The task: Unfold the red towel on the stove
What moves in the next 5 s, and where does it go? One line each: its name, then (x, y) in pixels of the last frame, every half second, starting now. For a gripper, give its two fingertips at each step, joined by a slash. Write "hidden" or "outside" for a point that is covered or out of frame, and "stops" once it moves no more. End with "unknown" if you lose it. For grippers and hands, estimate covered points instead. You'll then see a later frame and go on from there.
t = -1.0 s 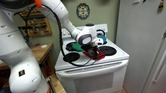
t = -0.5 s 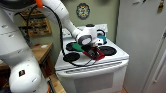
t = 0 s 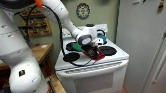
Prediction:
red towel: (94, 54) (94, 54) (94, 54) (94, 54) (95, 54) (97, 53) (97, 53) (99, 53) (100, 53) stops
gripper: (96, 58)/(94, 56) (97, 58)/(93, 55) (95, 58)/(95, 57) (95, 57)/(95, 57) (100, 52)/(100, 52) (106, 47)/(106, 47) (107, 47)/(106, 47) (111, 50)/(111, 50) (113, 53)/(112, 49) (111, 48)/(107, 43) (104, 43)/(100, 40)

